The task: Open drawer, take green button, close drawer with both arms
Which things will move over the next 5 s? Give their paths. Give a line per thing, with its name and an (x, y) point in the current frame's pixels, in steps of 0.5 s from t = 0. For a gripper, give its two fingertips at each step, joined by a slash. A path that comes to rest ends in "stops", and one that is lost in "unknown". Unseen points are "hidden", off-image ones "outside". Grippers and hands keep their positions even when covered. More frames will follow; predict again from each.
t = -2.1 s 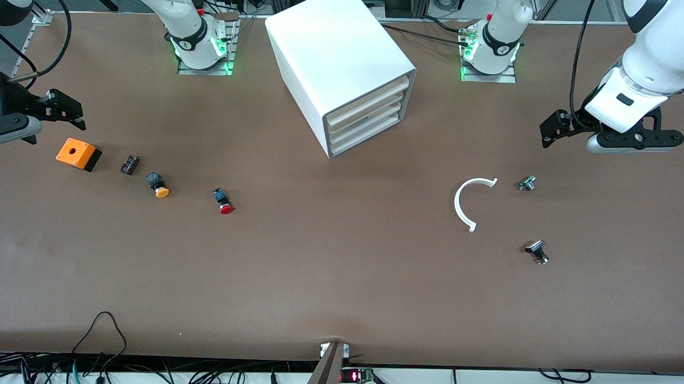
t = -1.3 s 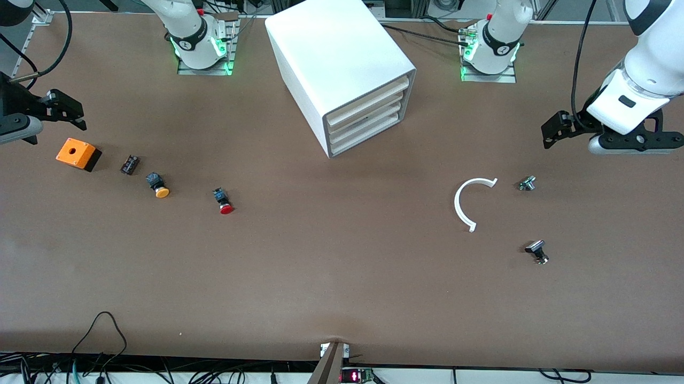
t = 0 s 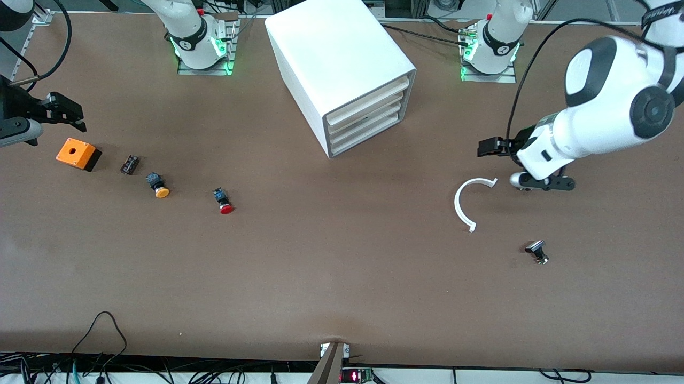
white drawer: (352, 109) (352, 109) (352, 109) (352, 109) (352, 109) (352, 109) (353, 110) (357, 113) (366, 125) (377, 144) (377, 144)
green button: hidden hidden hidden hidden hidden hidden hidden hidden (370, 145) (383, 163) (383, 163)
robot's left gripper: (479, 152)/(510, 156) (451, 147)/(475, 155) (423, 139)/(442, 147) (399, 132)/(415, 141) (393, 119)/(407, 129) (378, 112)/(392, 123) (377, 112)/(385, 117) (379, 116)/(383, 119) (395, 144)/(399, 147) (407, 166)/(418, 173) (449, 175)/(470, 187)
robot's right gripper: (37, 141)/(82, 129) (37, 141)/(82, 129) (38, 142)/(82, 129) (37, 144)/(82, 132) (37, 145)/(82, 133) (48, 149)/(91, 136) (54, 151)/(97, 138) (73, 155)/(114, 142) (73, 156)/(115, 145) (74, 159)/(116, 148) (91, 175)/(131, 163)

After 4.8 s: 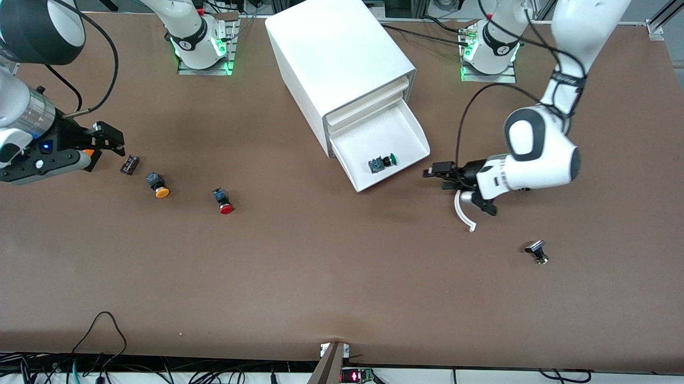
robot's left gripper: (424, 175)/(441, 186) (485, 158)/(514, 170) (545, 148)/(586, 160) (563, 144)/(605, 153) (570, 141)/(613, 145) stops
robot's right gripper: (79, 164)/(121, 153) (134, 196)/(172, 181) (198, 205)/(230, 183) (255, 197)/(274, 166) (340, 179)/(342, 148) (356, 169)/(350, 139) (364, 169)/(357, 140) (369, 172)/(361, 144) (375, 180)/(366, 154) stops

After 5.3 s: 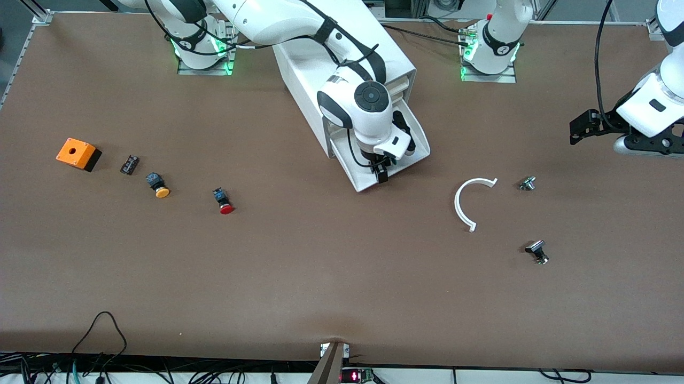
green button: (383, 163) (383, 163) (383, 163) (383, 165) (383, 165) (375, 173) (337, 202) hidden hidden hidden (208, 246)
robot's right gripper: (378, 179)/(369, 154) (378, 178)/(369, 156) (376, 174)/(371, 162) (376, 178)/(373, 167) (371, 172)/(371, 159) (366, 177)/(369, 164) (315, 211)/(325, 198) (268, 223)/(280, 214) (227, 234)/(239, 225) (212, 244)/(221, 234) (194, 249)/(201, 237)

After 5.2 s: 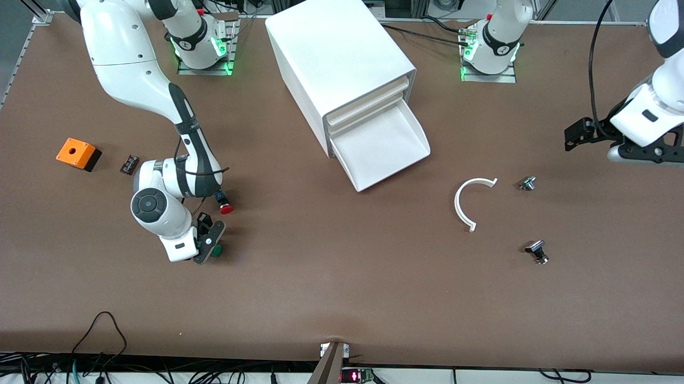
white drawer: (377, 144) (377, 144) (377, 144) (377, 144) (377, 144) (367, 130) (355, 114) (352, 109) stops
robot's left gripper: (568, 146)/(610, 149) (516, 178)/(551, 178) (461, 192)/(491, 186) (427, 200)/(454, 190) (401, 189)/(426, 178) (385, 173)/(409, 161) (367, 141)/(391, 132) (364, 137)/(389, 128) (420, 181)/(449, 176) (492, 158)/(527, 157) (542, 145)/(584, 145)
robot's right gripper: (195, 251)/(205, 236) (189, 254)/(209, 228) (195, 241)/(219, 215) (210, 226)/(240, 210) (184, 224)/(216, 211) (134, 226)/(171, 214) (74, 200)/(116, 189) (42, 172)/(90, 160) (46, 159)/(92, 148) (44, 158)/(89, 144) (28, 155)/(74, 142)

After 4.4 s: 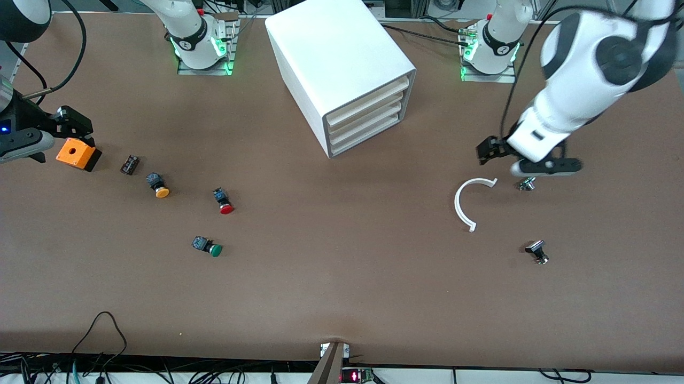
robot's left gripper: (482, 162)/(517, 160) (542, 144)/(584, 144) (543, 152)/(585, 152) stops
robot's right gripper: (45, 158)/(90, 144) (29, 156)/(75, 143) (31, 134)/(75, 122) (2, 109)/(48, 99) outside/(42, 121) outside/(40, 131) outside/(45, 120) (2, 141)/(50, 124) (37, 150)/(81, 131) (76, 163)/(119, 145) (68, 167)/(111, 148)

